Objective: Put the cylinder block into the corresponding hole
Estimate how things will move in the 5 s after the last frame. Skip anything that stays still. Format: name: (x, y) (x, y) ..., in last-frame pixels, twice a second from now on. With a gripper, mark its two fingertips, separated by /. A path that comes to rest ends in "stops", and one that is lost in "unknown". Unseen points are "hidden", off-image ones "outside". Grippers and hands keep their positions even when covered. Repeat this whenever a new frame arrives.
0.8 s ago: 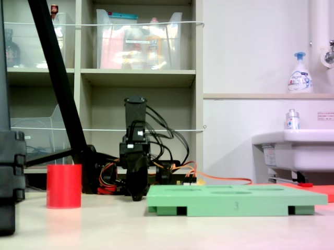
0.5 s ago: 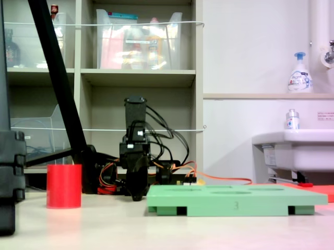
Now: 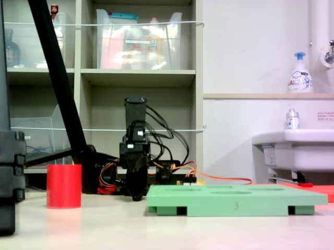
red cylinder block: (64, 186) (64, 186) (64, 186) (64, 186) (64, 186) (58, 186) (65, 159) (83, 114) (175, 109) (257, 146) (274, 165)
black robot gripper: (137, 199)/(137, 200) (136, 190)/(130, 185) (119, 177)/(102, 172) (103, 165)/(73, 159) (79, 176)/(55, 171) (64, 178)/(45, 175) (73, 150)/(50, 151) (95, 104)/(64, 108) (193, 102)/(156, 103) (277, 142)/(248, 138) (293, 160)/(269, 157)

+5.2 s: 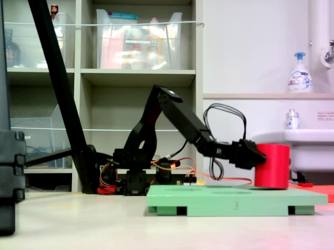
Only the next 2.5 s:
red cylinder block: (272, 166) (265, 177) (265, 185) stops
black robot gripper: (290, 161)/(266, 158) (277, 172)/(257, 171) (269, 173)/(253, 180) (245, 152)/(231, 155) (139, 125)/(133, 118) (129, 195)/(128, 195)

